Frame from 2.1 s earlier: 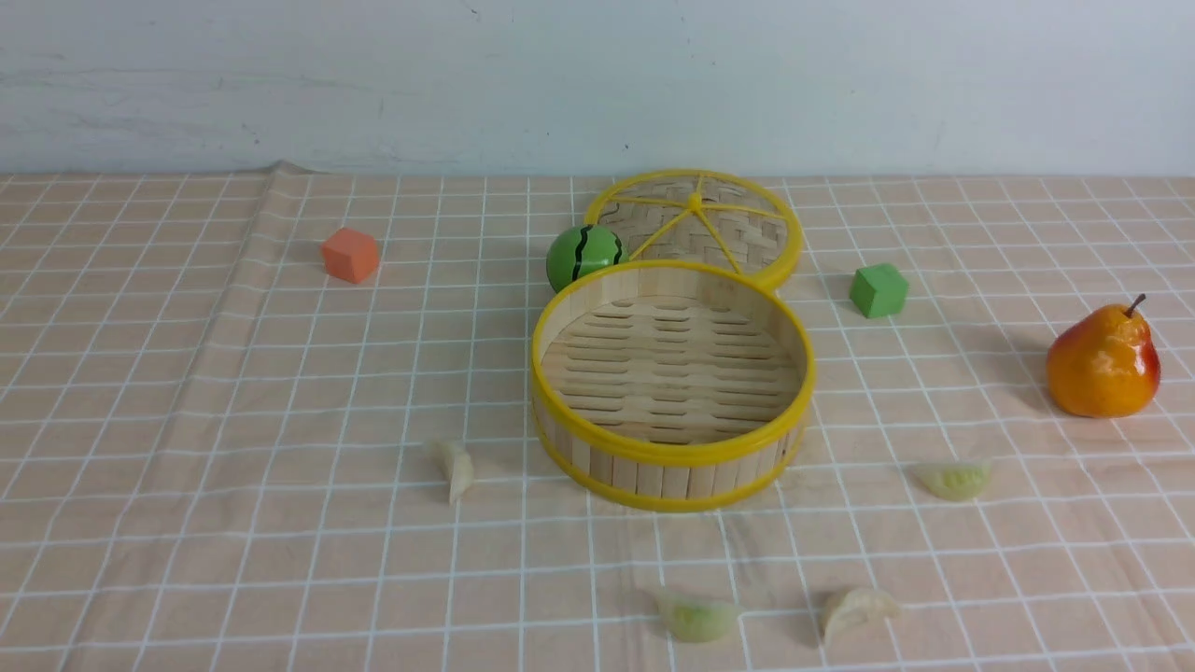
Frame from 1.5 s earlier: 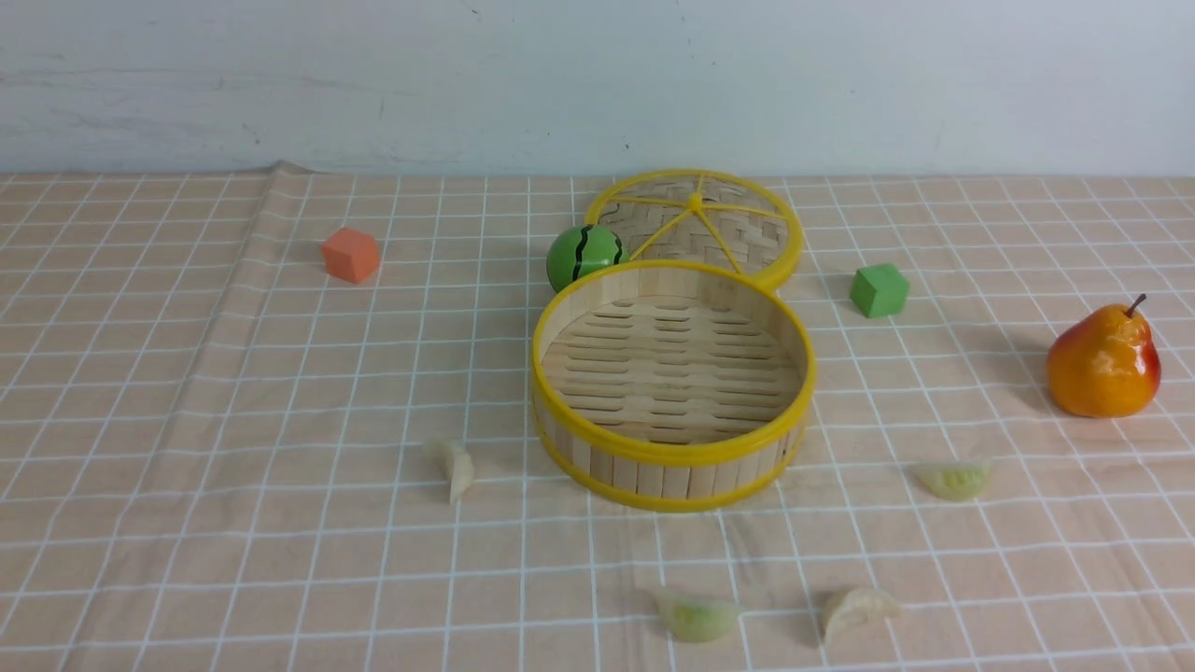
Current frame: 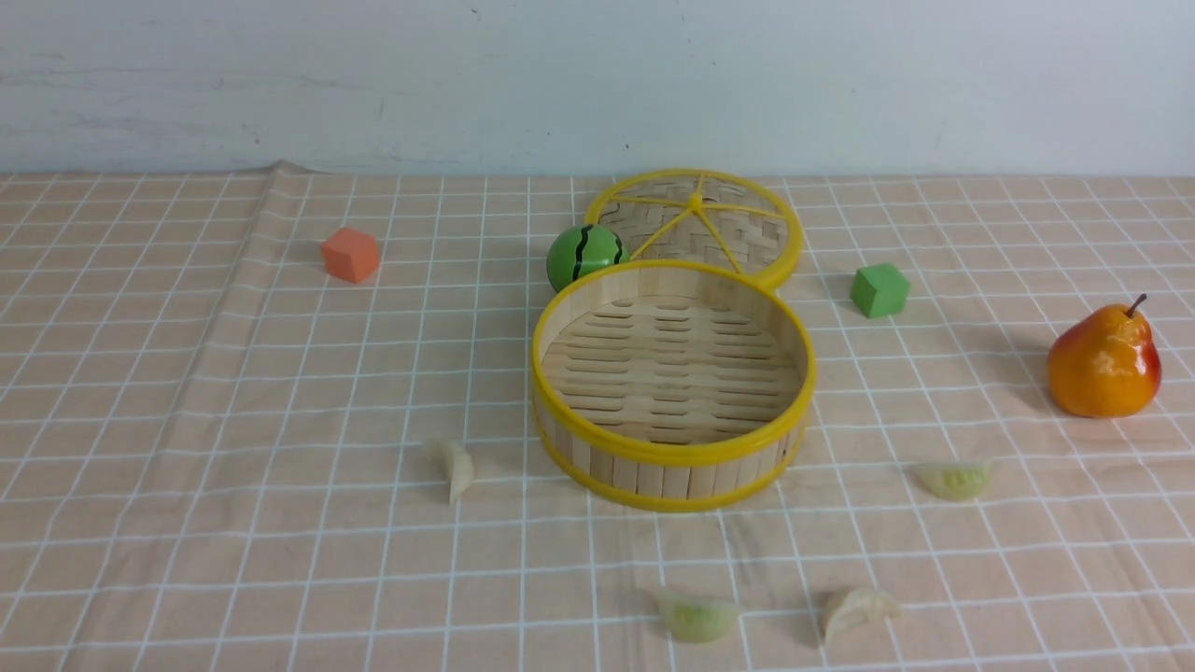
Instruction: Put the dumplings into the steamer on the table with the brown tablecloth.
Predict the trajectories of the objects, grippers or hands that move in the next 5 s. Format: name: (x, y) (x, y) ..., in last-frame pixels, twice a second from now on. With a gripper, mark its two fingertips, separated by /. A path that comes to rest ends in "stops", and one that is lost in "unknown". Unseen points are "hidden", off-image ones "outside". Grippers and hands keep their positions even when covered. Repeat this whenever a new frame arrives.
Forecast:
white dumpling: (456, 469) (456, 469) (456, 469) (456, 469) (456, 469) (456, 469) (454, 469) (462, 441) (615, 351) hidden hidden
robot's left gripper: outside outside (46, 655)/(19, 619) (2, 494)/(2, 494) (162, 528)/(162, 528) (350, 432)/(421, 432) (415, 458)/(490, 458) (437, 473)/(463, 473) (657, 281)/(686, 283) (711, 351)/(736, 353) (656, 364)/(719, 374)
robot's right gripper: outside outside outside outside (1084, 663)/(1084, 662) outside outside outside outside outside outside

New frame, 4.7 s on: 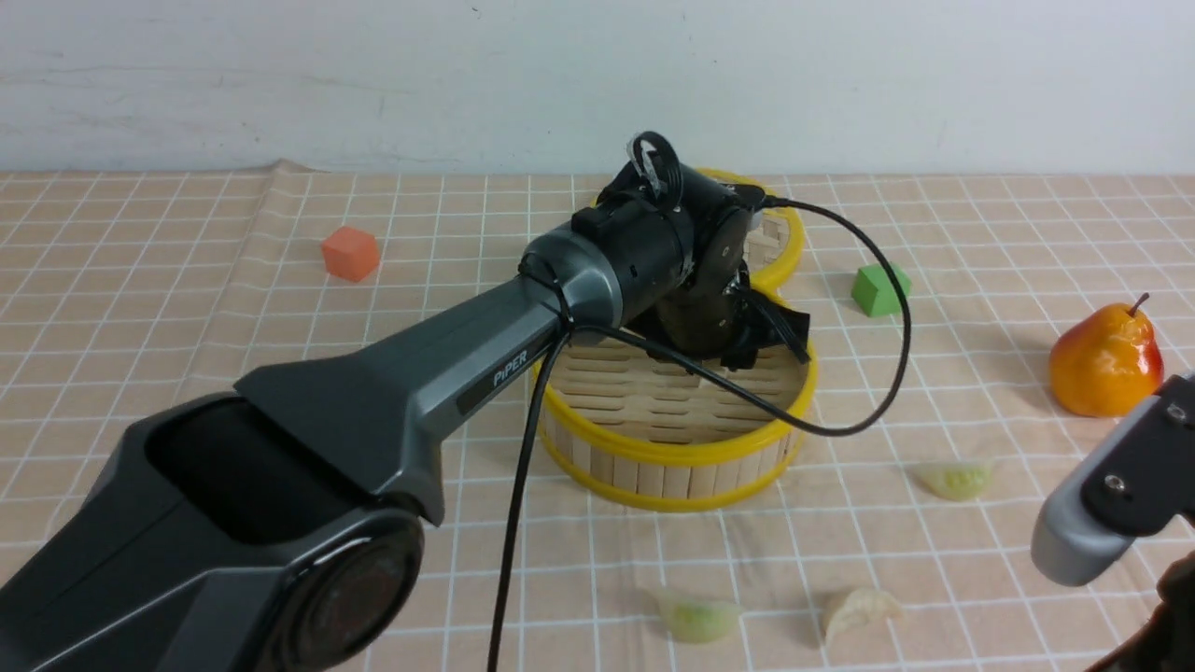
green dumpling: (696, 618) (696, 618) (696, 618) (696, 618) hidden hidden (640, 377) (594, 347) (605, 357) stops
robot's left gripper: (703, 353)/(742, 357) (650, 315)/(719, 327) (696, 374)/(761, 414) (723, 574)/(740, 641) (713, 591)/(723, 652) (676, 612)/(686, 644) (616, 288)/(646, 296) (595, 328)/(623, 331) (571, 309)/(618, 315) (483, 92)/(501, 95) (379, 76)/(382, 76)
robot's right gripper: outside (1120, 665)/(1129, 653) outside outside outside outside outside (1171, 646)/(1190, 628) (1164, 613)/(1178, 600) (1050, 564)/(1050, 564) (932, 598)/(932, 598)

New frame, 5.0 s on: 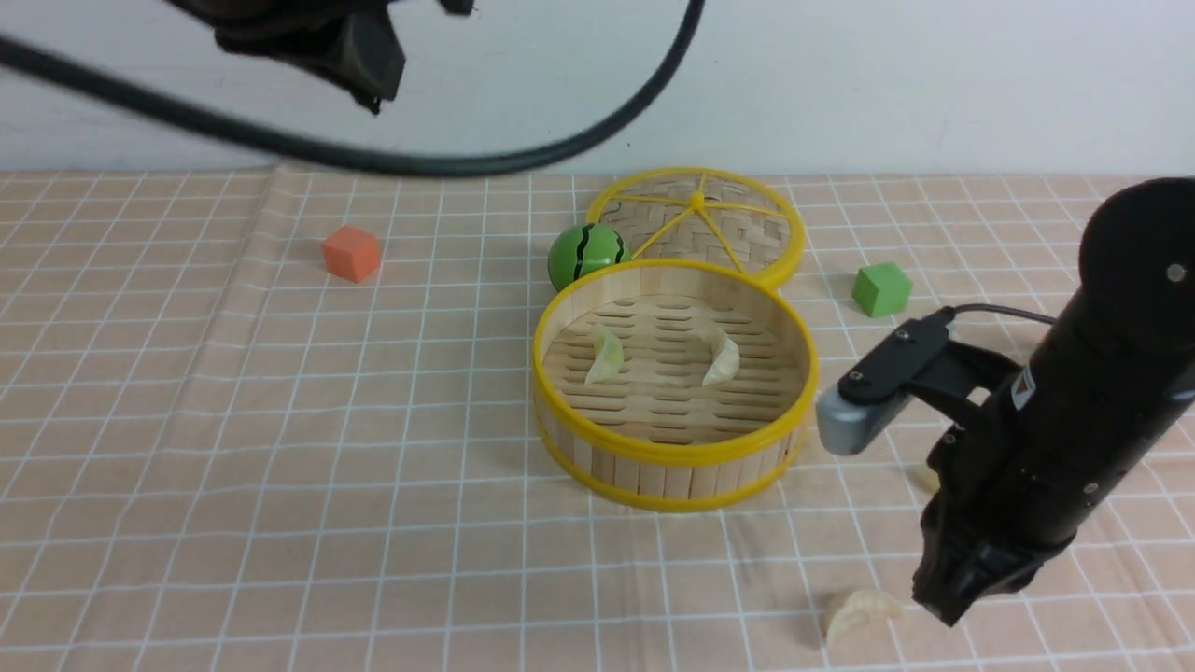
white dumpling: (859, 612) (859, 612) (853, 614) (833, 527) (741, 360) (661, 405) stops
green dumpling: (954, 482) hidden hidden (954, 482) (954, 482) (954, 482) (954, 482) (954, 482) (957, 482) (966, 482) (922, 403)
robot's left gripper: (379, 76)/(382, 76) (179, 482)/(183, 483) (66, 603)/(71, 604) (65, 603)/(71, 606) (69, 596)/(76, 599) (71, 598)/(80, 602) (69, 598)/(82, 604) (68, 599)/(85, 606) (73, 587)/(93, 595) stops
robot's right gripper: (932, 598)/(932, 598) (858, 594)/(862, 540) (858, 631)/(855, 592) (850, 587)/(856, 563) (721, 352)/(742, 341) (643, 405)/(663, 393) (661, 416)/(707, 386) (857, 336)/(914, 299) (949, 490)/(978, 443) (932, 489)/(950, 448) (943, 450)/(950, 440)

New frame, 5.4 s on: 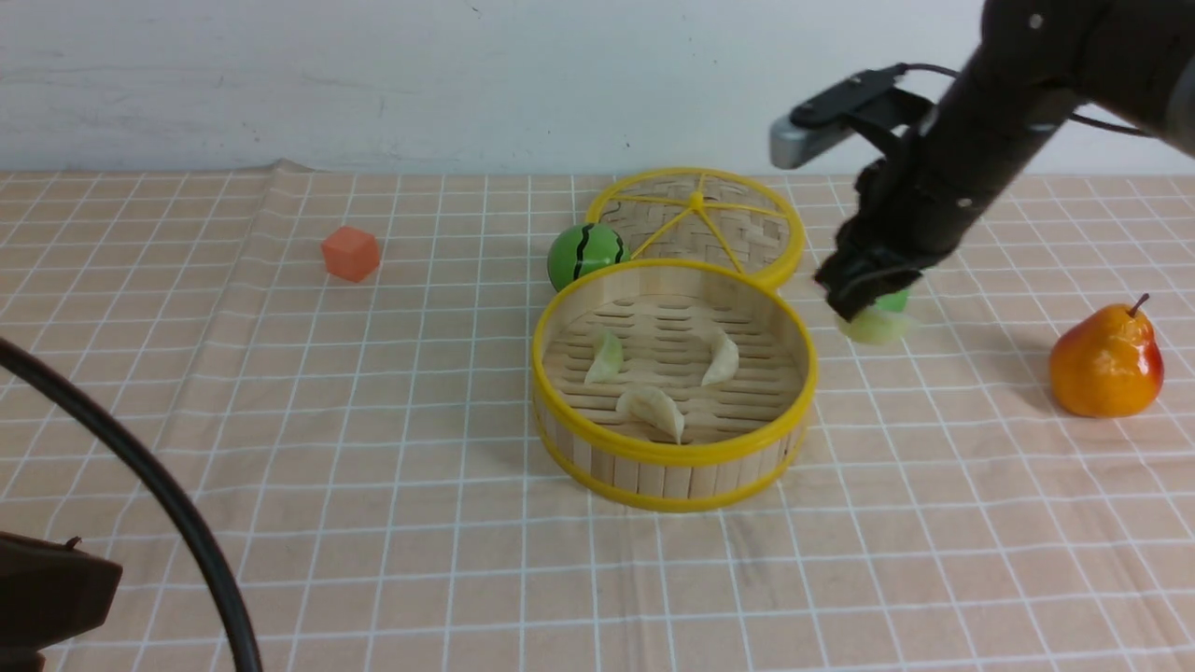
green dumpling: (874, 327) (726, 384) (714, 423) stops
robot's left gripper: (76, 581)/(98, 590) (70, 589)/(96, 600) (30, 586)/(57, 598) outside outside outside stops
robot's right gripper: (849, 311)/(858, 304) (682, 377)/(689, 372) (701, 384)/(713, 376) (722, 198)/(742, 187) outside outside outside outside outside outside outside

